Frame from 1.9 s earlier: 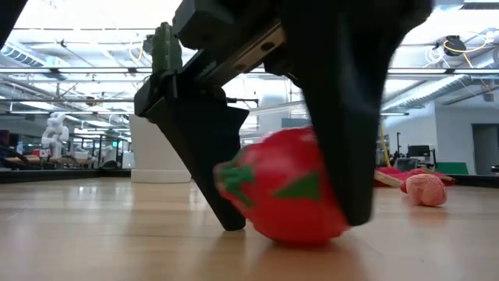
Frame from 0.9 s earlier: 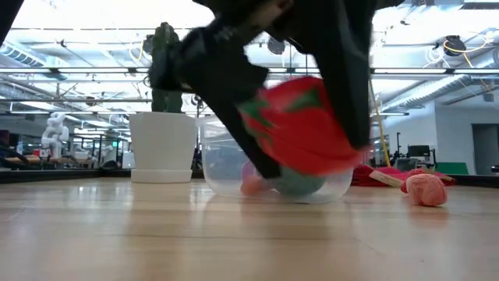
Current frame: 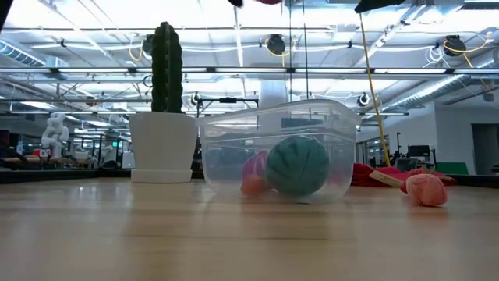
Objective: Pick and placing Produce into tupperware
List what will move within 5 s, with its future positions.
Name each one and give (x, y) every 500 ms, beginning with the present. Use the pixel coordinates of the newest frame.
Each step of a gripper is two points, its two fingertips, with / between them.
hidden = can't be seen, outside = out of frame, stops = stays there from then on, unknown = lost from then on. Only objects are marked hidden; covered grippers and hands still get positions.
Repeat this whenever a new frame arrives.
red toy dragon fruit: (267, 0) (284, 40) (288, 67) (274, 110) (275, 113) (278, 120) (288, 144) (288, 148) stops
robot's left gripper: outside (272, 60)/(301, 39) (277, 88)/(307, 70) (261, 131)/(293, 117) (263, 134)/(293, 122) (263, 135)/(293, 123) (258, 136)/(297, 122) (265, 34)/outside outside outside outside
robot's right gripper: (355, 13)/(360, 8) (362, 7)/(367, 3) (363, 6)/(368, 2) (363, 6)/(368, 2) (363, 6)/(368, 2) (363, 6)/(368, 2) (363, 6)/(368, 2) (364, 8)/(369, 4) (392, 13)/(379, 25) (406, 101)/(388, 103) (436, 143)/(411, 146)

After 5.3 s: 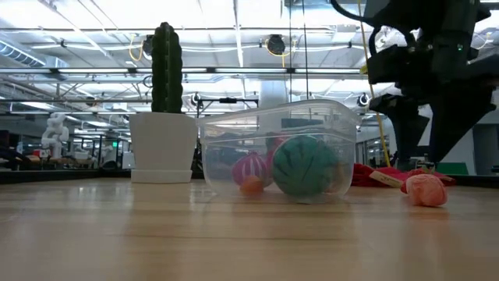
small red toy strawberry: (418, 182) (420, 181) (422, 180) (425, 180) (425, 180) (406, 132) (344, 55) (302, 98) (301, 122) (305, 125) hidden
robot's right gripper: (432, 158)/(405, 159) (433, 179)/(406, 177) (431, 182)/(406, 179) (432, 182)/(412, 180) (431, 182)/(413, 180) (409, 129)/(393, 131) (346, 46)/(333, 54) (308, 94)/(294, 97) (308, 122)/(296, 123) (311, 127)/(299, 128) (316, 127)/(300, 129)

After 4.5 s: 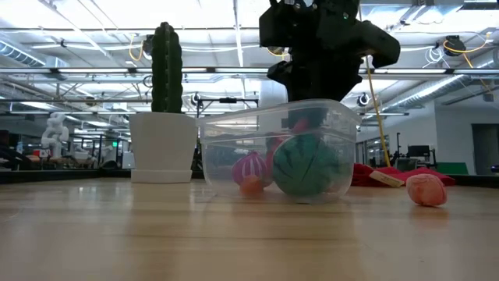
peach-colored toy fruit: (426, 190) (426, 190) (426, 190) (426, 190) (426, 190) (426, 190) (426, 190) (426, 190) (426, 190) (427, 190) (441, 165)
robot's right gripper: (311, 127)/(299, 128) (316, 127)/(300, 129) (305, 87)/(288, 90) (406, 49)/(381, 60) (434, 90)/(410, 105) (442, 66)/(424, 91) (448, 104)/(440, 122) (435, 169)/(430, 174) (435, 192)/(428, 193) (432, 192)/(428, 193) (448, 166)/(444, 169)

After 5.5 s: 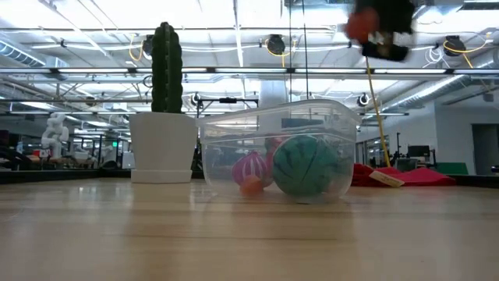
peach-colored toy fruit: (362, 25) (277, 0) (268, 45) (259, 90) (254, 118) (252, 122) (241, 143) (230, 165) (223, 179) stops
robot's right gripper: (359, 11)/(359, 31) outside/(276, 1) (256, 69)/(256, 80) (246, 95)/(247, 104) (258, 122)/(258, 129) (251, 122)/(251, 129) (254, 129)/(255, 136) (252, 127)/(253, 136) (249, 78)/(248, 94) outside outside

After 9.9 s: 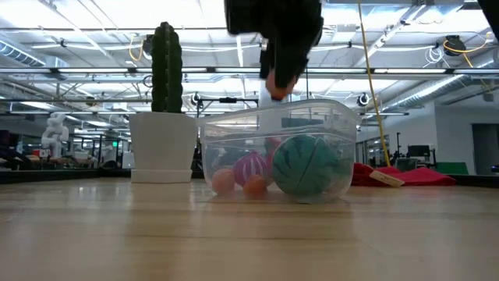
peach-colored toy fruit: (280, 84) (278, 114) (260, 155) (249, 180) stops
cactus in white pot: (164, 116) (164, 116) (164, 116) (164, 116) (164, 116) (164, 116) (164, 116) (164, 116) (167, 117) (172, 120) (176, 123)
robot's left gripper: outside outside outside outside outside (51, 7)/outside (101, 22)/(119, 9) (119, 118)/(134, 100) (156, 126)/(167, 110) (176, 128)/(186, 112) (175, 114)/(183, 97)
robot's right gripper: (286, 80)/(283, 91) (286, 108)/(281, 121) (293, 123)/(287, 135) (288, 110)/(282, 122) outside/(332, 18) outside outside (383, 32)/(383, 32) (381, 26)/(381, 26) (384, 58)/(384, 58) (394, 62)/(394, 62)

